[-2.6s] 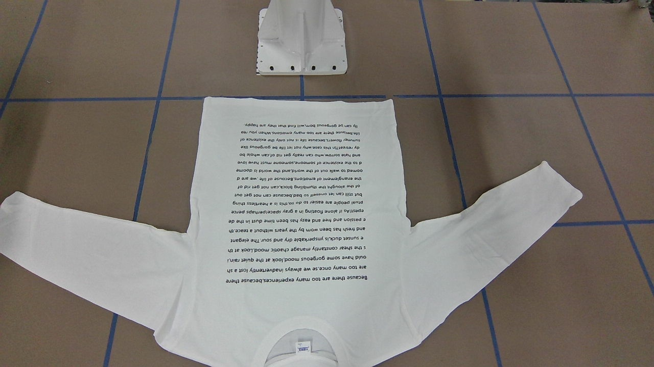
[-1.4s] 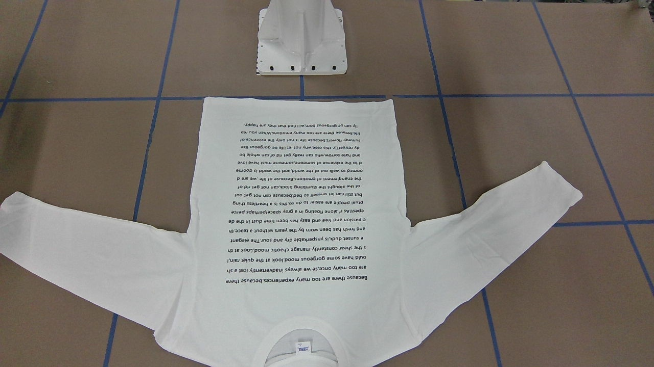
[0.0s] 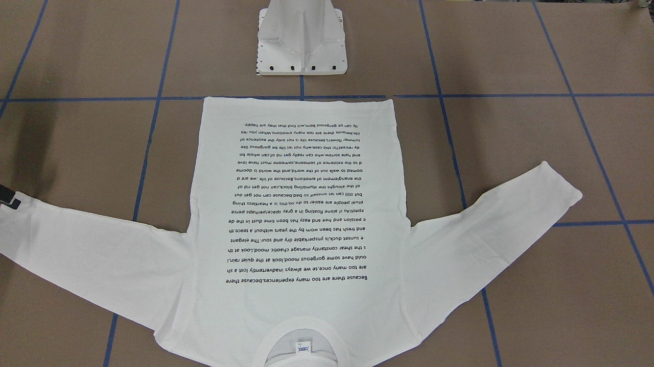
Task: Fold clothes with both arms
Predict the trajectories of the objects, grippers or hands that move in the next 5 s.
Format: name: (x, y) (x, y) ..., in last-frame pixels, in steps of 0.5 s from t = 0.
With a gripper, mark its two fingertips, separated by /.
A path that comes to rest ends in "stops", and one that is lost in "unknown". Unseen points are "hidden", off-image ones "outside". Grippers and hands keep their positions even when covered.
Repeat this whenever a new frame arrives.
white long-sleeved shirt with black text: (292, 245) (292, 245) (292, 245) (292, 245) (292, 245) (293, 246) (304, 244) (317, 242) (325, 241) stops
robot's right gripper: (15, 205)/outside (22, 205)/outside (20, 203)/outside (15, 202)/(3, 199) (10, 199)/(9, 199) (26, 208)/(26, 208) (127, 229)/(127, 229) (281, 234)/(281, 234) (354, 214)/(354, 214) (374, 204)/(374, 204) (388, 193)/(388, 193)

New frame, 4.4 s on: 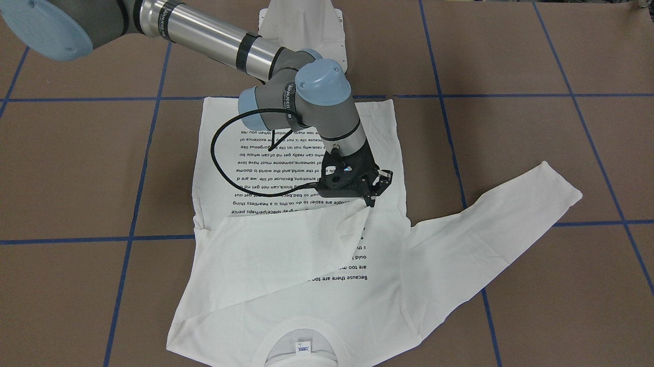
robot's left gripper: outside outside outside outside outside outside/(651, 141) (627, 163)/(595, 162) (582, 164)/(555, 165) (560, 165)/(536, 166) (551, 166)/(531, 166) (553, 167)/(534, 169)
robot's right gripper: (369, 207)/(369, 207) (384, 196)/(384, 196) (393, 191)/(392, 191) (395, 191)/(393, 191) (413, 181)/(382, 185) (331, 191)/(295, 192) (189, 207)/(153, 199) (66, 204)/(27, 198) (31, 198)/outside stops

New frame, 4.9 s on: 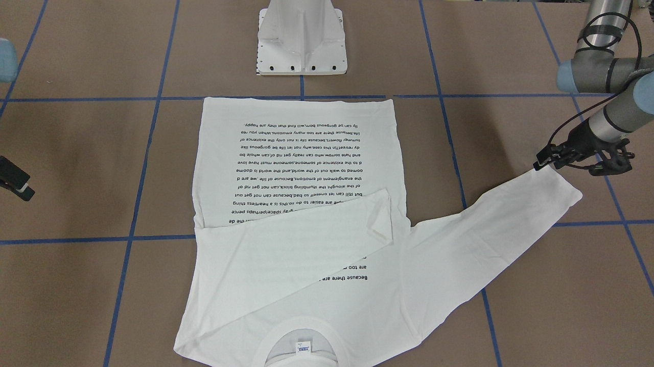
robot's left gripper: (553, 167)/(534, 168) (552, 168)/(536, 169) (543, 168)/(542, 169) (541, 167)/(541, 167) (552, 163)/(537, 165) (550, 164)/(536, 166) (550, 164)/(536, 166) (549, 164)/(537, 166) (547, 165)/(539, 166) (536, 166)/(536, 166) (484, 193)/(484, 193)

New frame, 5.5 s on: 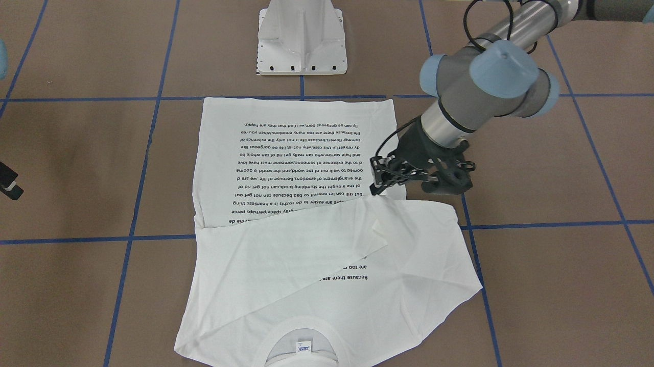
white long-sleeved shirt with black text: (313, 241) (307, 239) (301, 238) stops
robot's left gripper: (382, 194)/(382, 194) (277, 188)/(276, 188) (240, 186)/(240, 186) (223, 183)/(222, 183) (225, 184)/(216, 182) (254, 175)/(217, 166) (329, 164)/(291, 153) (382, 153)/(345, 142) (405, 146)/(370, 136) stops
robot's right gripper: (17, 196)/outside (12, 195)/outside (1, 193)/outside outside outside (4, 190)/outside (56, 169)/(20, 163) (159, 135)/(128, 127) (214, 112)/(190, 102) (215, 105)/(194, 94) (216, 104)/(197, 93)

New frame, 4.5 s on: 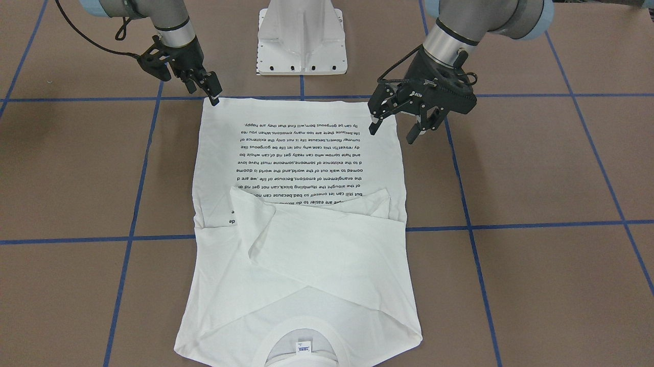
robot's left gripper: (406, 143)/(372, 134) (407, 143)/(373, 135) (410, 144)/(376, 136) (410, 144)/(376, 136) (411, 145)/(377, 137) (415, 144)/(381, 137) (406, 131)/(377, 131) (393, 100)/(370, 106) (390, 92)/(371, 99) (392, 97)/(375, 104) (392, 100)/(377, 106)
robot's right gripper: (215, 105)/(194, 94) (216, 104)/(197, 93) (219, 101)/(202, 92) (219, 102)/(203, 93) (217, 102)/(205, 95) stops

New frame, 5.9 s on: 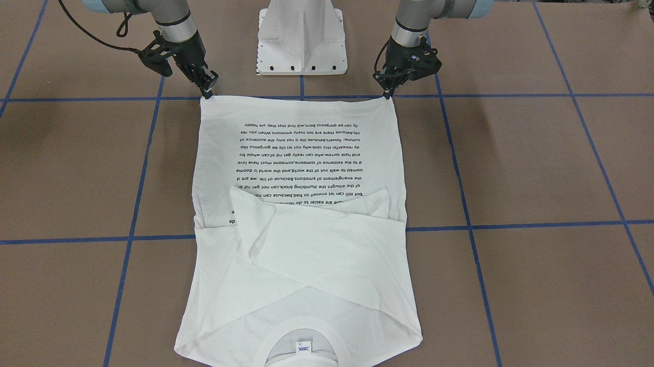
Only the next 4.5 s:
white long-sleeved shirt with black text: (299, 236) (302, 231) (304, 225) (306, 228) (307, 249) (307, 257) (307, 262) (309, 264) (312, 267) (315, 269)
robot's left gripper: (387, 95)/(386, 95) (386, 70)/(386, 70) (376, 55)/(376, 55) (372, 87)/(372, 87) (385, 147)/(384, 147) (410, 201)/(409, 201) (419, 245)/(419, 245) (433, 267)/(432, 267) (444, 281)/(443, 281) (444, 286)/(443, 286)
robot's right gripper: (208, 97)/(208, 97) (198, 79)/(198, 79) (193, 79)/(193, 79) (201, 122)/(201, 122) (193, 195)/(193, 195) (180, 262)/(180, 262) (181, 302)/(181, 302) (179, 315)/(179, 315) (187, 317)/(187, 317) (193, 318)/(192, 317)

